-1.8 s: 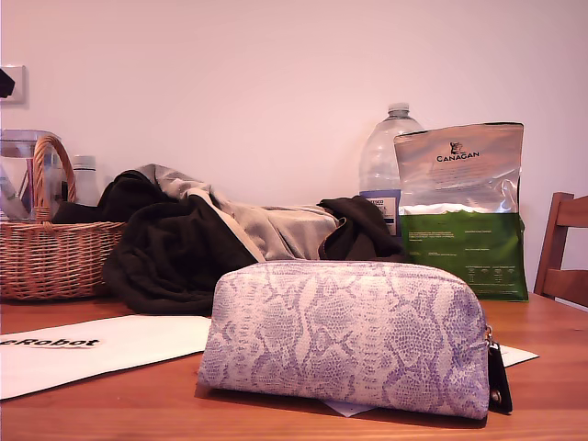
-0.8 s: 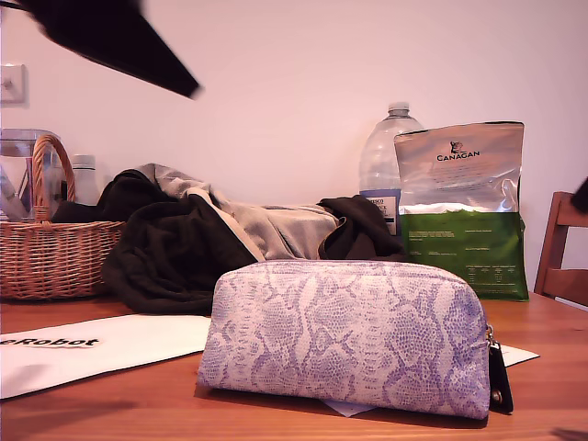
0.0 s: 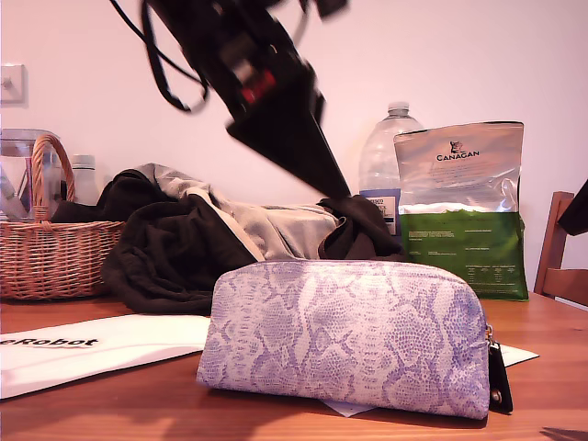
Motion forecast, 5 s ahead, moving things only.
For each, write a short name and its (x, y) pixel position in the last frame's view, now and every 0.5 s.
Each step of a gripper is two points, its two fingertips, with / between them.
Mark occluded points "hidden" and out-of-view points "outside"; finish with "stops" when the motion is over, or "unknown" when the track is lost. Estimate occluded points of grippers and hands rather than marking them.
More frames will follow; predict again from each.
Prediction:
robot's left gripper: (344, 207)/(344, 209) (345, 262)/(345, 270) (355, 294)/(354, 302) (354, 298)/(354, 298) stops
robot's right gripper: (563, 226)/(564, 227) (564, 227)/(564, 227) (562, 280)/(570, 278) (529, 329)/(531, 319) (495, 371)/(502, 362) (486, 391)/(493, 382) (492, 388)/(493, 387) (515, 373)/(516, 372) (524, 304)/(525, 304) (490, 269)/(490, 269) (464, 236)/(465, 236)

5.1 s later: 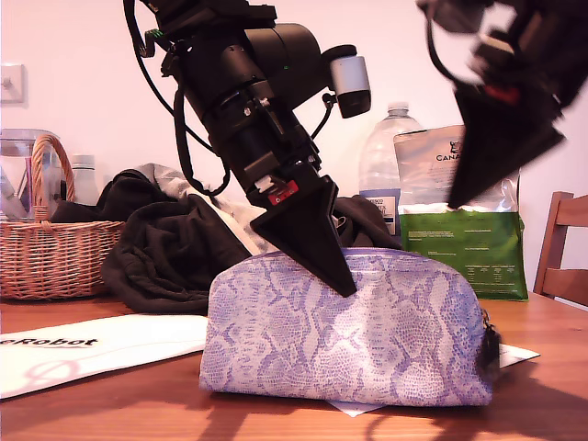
purple snakeskin zipper pouch: (347, 329) (346, 330) (345, 331) (345, 330) (341, 329) (339, 327) (339, 326) (340, 324) (337, 325) (347, 319) (356, 320)
robot's right gripper: (450, 213)/(451, 213) (476, 234)/(483, 234) (505, 317)/(512, 318) (507, 367)/(514, 364) (487, 381)/(495, 377) (478, 376)/(481, 374) (494, 382)/(495, 382) (497, 304)/(498, 304) (481, 270)/(482, 269) (482, 220)/(483, 220) (433, 193)/(434, 193)

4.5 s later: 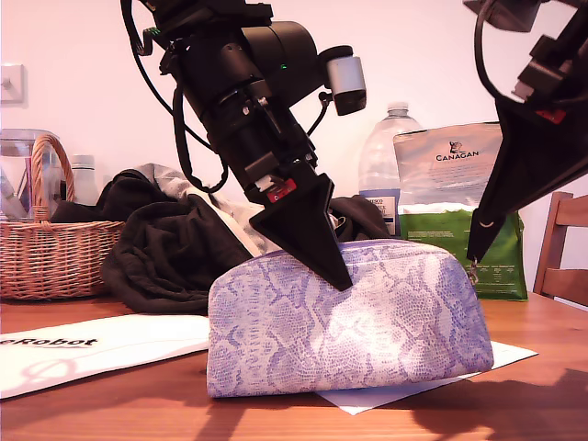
purple snakeskin zipper pouch: (347, 319) (356, 320) (366, 314) (366, 315) (367, 322) (369, 324) (369, 324) (369, 324) (364, 328) (358, 332) (356, 333)
robot's left gripper: (347, 293)/(347, 293) (359, 294)/(359, 294) (364, 292)/(364, 292) (365, 292)/(365, 293) (367, 293)/(367, 294) (369, 294)/(369, 295) (369, 294)/(369, 295) (369, 294)/(369, 295) (361, 301)/(361, 302) (364, 297)/(364, 300) (336, 258)/(335, 269)
robot's right gripper: (482, 220)/(483, 220) (433, 193)/(434, 193) (384, 166)/(386, 166) (341, 181)/(343, 181) (343, 192)/(351, 194) (367, 210)/(388, 213) (446, 246)/(455, 238) (465, 270)/(474, 263) (436, 303)/(446, 292) (440, 303)/(442, 301) (439, 302)/(440, 301)

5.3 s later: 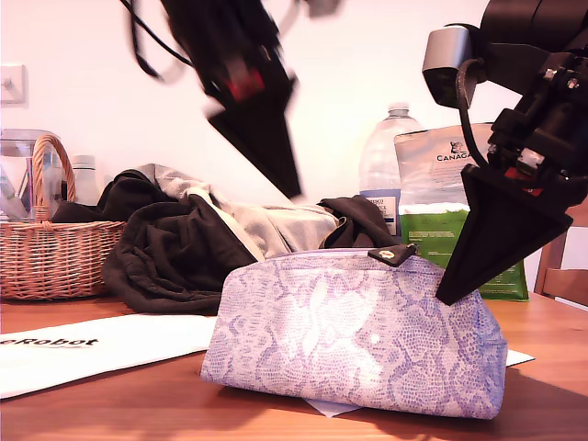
robot's left gripper: (293, 194)/(294, 196) (333, 134)/(333, 134) (285, 170)/(285, 170) (320, 190)/(320, 190) (345, 261)/(359, 215) (357, 250)/(374, 199) (368, 265)/(388, 216) (385, 287)/(408, 240) (387, 274)/(397, 255) (395, 243)/(396, 241) (365, 237)/(366, 234)

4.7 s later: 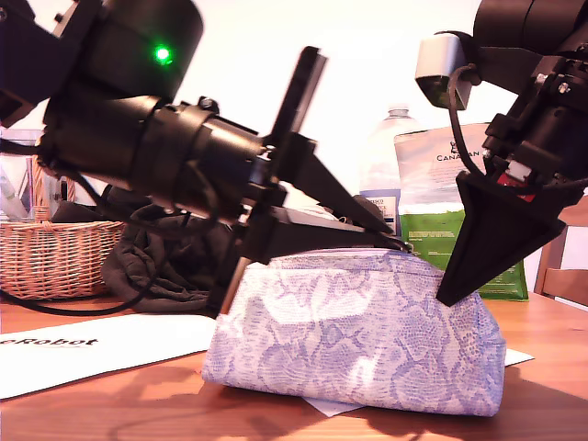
purple snakeskin zipper pouch: (356, 331) (360, 332) (365, 333) (369, 334) (377, 334) (380, 334) (381, 334) (353, 320) (339, 322) (334, 326) (333, 328)
robot's left gripper: (385, 239)/(386, 237) (356, 242)/(357, 239) (331, 239)/(332, 237) (292, 248)/(293, 245) (252, 261)/(253, 258) (185, 318)/(186, 316) (167, 321)/(173, 310) (176, 224)/(176, 223) (169, 167)/(169, 167) (169, 166)/(169, 166) (139, 144)/(140, 144)
robot's right gripper: (446, 304)/(447, 302) (453, 305)/(454, 303) (459, 307)/(461, 305) (465, 308)/(466, 306) (475, 308)/(477, 306) (476, 309)/(478, 307) (475, 307)/(477, 306) (429, 290)/(432, 288) (399, 285)/(409, 281) (402, 246)/(425, 242) (409, 145)/(421, 147)

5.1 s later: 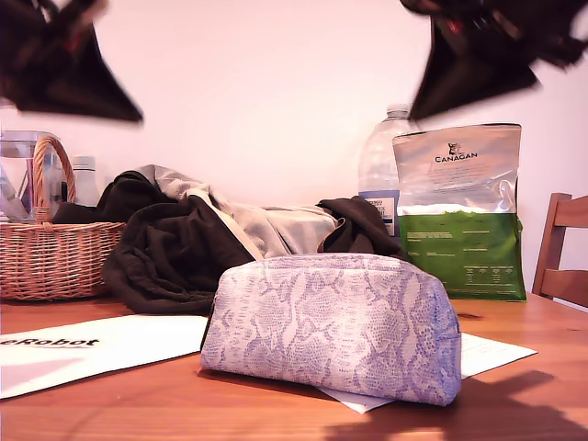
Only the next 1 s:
robot's left gripper: (138, 114)/(139, 114) (59, 134)/(59, 133) (11, 115)/(11, 115)
robot's right gripper: (407, 111)/(409, 111) (516, 112)/(517, 112) outside

